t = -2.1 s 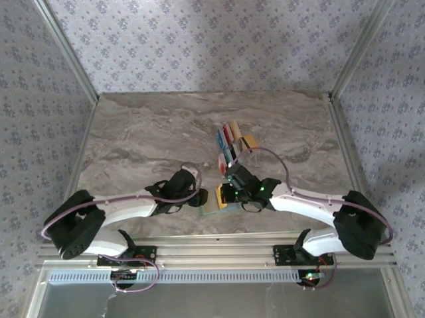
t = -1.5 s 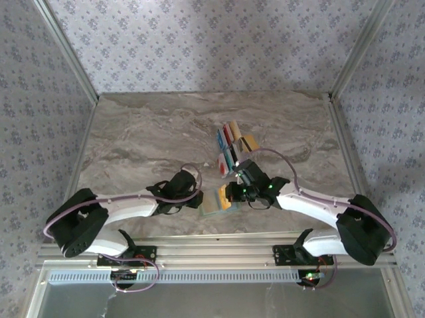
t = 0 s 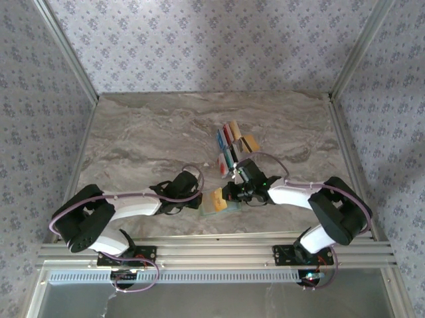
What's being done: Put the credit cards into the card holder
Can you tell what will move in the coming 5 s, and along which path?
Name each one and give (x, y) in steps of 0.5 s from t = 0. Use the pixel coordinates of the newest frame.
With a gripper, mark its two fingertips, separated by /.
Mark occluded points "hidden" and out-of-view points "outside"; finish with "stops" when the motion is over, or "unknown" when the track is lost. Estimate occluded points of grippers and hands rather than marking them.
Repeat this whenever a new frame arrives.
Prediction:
gold credit card: (218, 200) (215, 200) (209, 202) stops
robot's left gripper: (198, 197)/(200, 197) (198, 197)/(200, 197) (198, 197)/(199, 197) (198, 196)/(200, 197) (199, 195)/(201, 196) (199, 195)/(201, 195) (199, 195)/(201, 195) (200, 194)/(202, 194) (190, 194)/(195, 194) (185, 185)/(193, 185) (194, 151)/(202, 149)
robot's right gripper: (222, 196)/(223, 196) (219, 196)/(220, 196) (213, 199)/(214, 199) (213, 199)/(223, 198) (224, 191)/(232, 190) (226, 193)/(233, 191) (229, 193)/(229, 193) (209, 191)/(211, 190) (199, 192)/(208, 191) (206, 168)/(221, 166) (232, 117)/(246, 120)

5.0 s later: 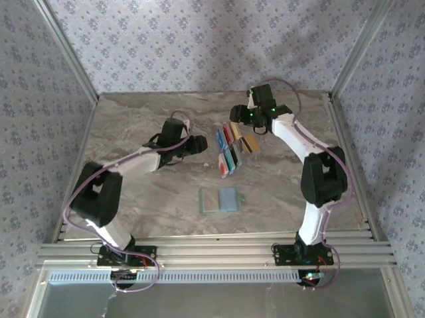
gold credit card: (232, 131) (232, 131) (232, 131) (232, 131) (234, 131) (234, 130) (235, 130) (238, 129) (241, 126) (241, 123) (232, 149)
robot's left gripper: (199, 146)/(206, 143) (210, 138)/(217, 136) (212, 141)/(218, 138) (213, 141)/(220, 139) (213, 142)/(220, 140) (213, 142)/(219, 140) (213, 142)/(219, 140) (212, 143)/(218, 141) (209, 141)/(216, 139) (207, 143)/(213, 141) (201, 156)/(208, 155)
robot's right gripper: (233, 116)/(246, 119) (231, 118)/(241, 121) (230, 127)/(238, 130) (230, 126)/(238, 128) (234, 128)/(237, 129) (236, 128)/(237, 128) (238, 127)/(238, 127) (243, 126)/(243, 126) (245, 122)/(246, 123) (246, 121)/(247, 121) (235, 148)/(236, 148)

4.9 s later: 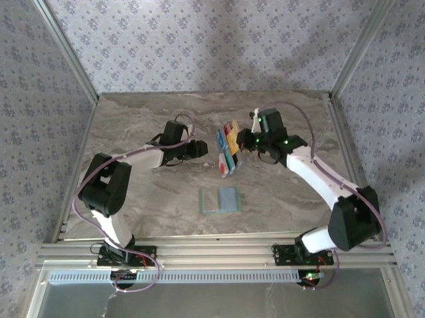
gold credit card: (233, 141) (226, 182) (227, 190) (224, 194) (222, 196) (222, 198) (222, 197) (227, 193) (227, 194) stops
robot's left gripper: (201, 152)/(208, 150) (199, 182)/(208, 183) (201, 192)/(208, 193) (201, 192)/(208, 193) (201, 193)/(208, 194) (201, 193)/(208, 194) (201, 193)/(208, 194) (202, 190)/(207, 191) (200, 194)/(203, 194) stops
robot's right gripper: (238, 138)/(238, 138) (230, 178)/(231, 178) (229, 188)/(230, 188) (226, 191)/(227, 191) (223, 194)/(224, 194) (222, 195)/(225, 195) (224, 195)/(225, 195) (230, 191)/(230, 191) (231, 195)/(231, 195) stops

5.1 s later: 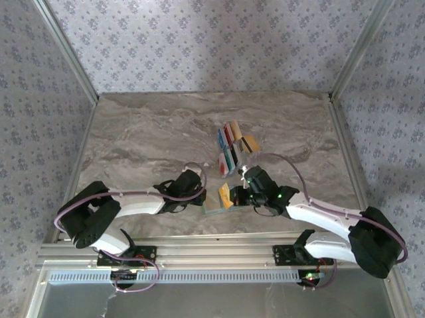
gold credit card: (226, 196) (225, 199) (223, 199) (223, 198) (225, 200) (227, 202) (227, 202) (227, 203) stops
robot's right gripper: (230, 195)/(230, 195) (229, 198)/(229, 198) (228, 198)/(228, 198) (228, 197)/(228, 197) (230, 196)/(230, 196) (230, 202)/(231, 202) (230, 201)/(231, 201) (231, 203)/(231, 203) stops

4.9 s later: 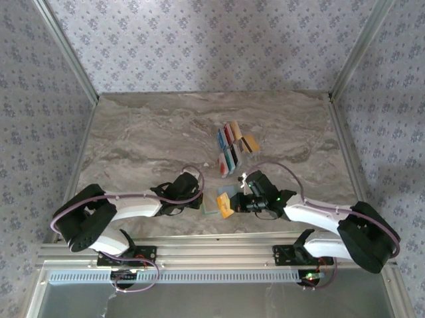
gold credit card: (225, 205) (222, 203) (218, 199) (217, 197) (216, 195) (214, 197) (212, 199) stops
robot's right gripper: (230, 205)/(230, 205) (228, 202)/(228, 202) (224, 198)/(224, 198) (224, 194)/(224, 194) (222, 194)/(223, 194) (220, 197)/(221, 197) (217, 202)/(217, 202) (216, 203)/(217, 203) (217, 205)/(226, 204) (233, 197)/(247, 197) (242, 198)/(243, 198)

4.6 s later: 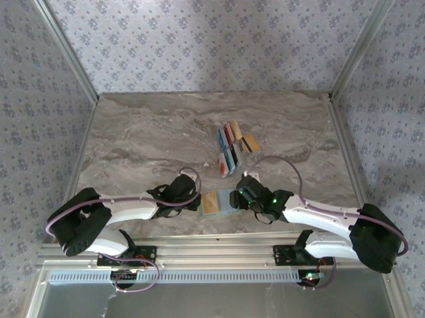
green card holder: (220, 202) (218, 201) (216, 200) (216, 200) (216, 200) (214, 199) (211, 198) (211, 197) (211, 197) (233, 187) hidden
robot's left gripper: (197, 198)/(199, 198) (197, 199)/(199, 199) (203, 195)/(205, 195) (186, 197)/(190, 197) (179, 196)/(185, 196) (192, 186)/(198, 187) (201, 188)/(205, 189) (201, 192)/(203, 193) (199, 192)/(202, 192) (187, 197)/(193, 198) (185, 197)/(191, 197)
robot's right gripper: (233, 197)/(247, 197) (243, 198)/(243, 198) (221, 193)/(222, 193) (202, 197)/(211, 195) (203, 193)/(215, 190) (229, 195)/(231, 195) (218, 198)/(228, 196) (216, 197)/(228, 194) (208, 199)/(218, 198) (230, 189)/(231, 189) (251, 191)/(252, 190)

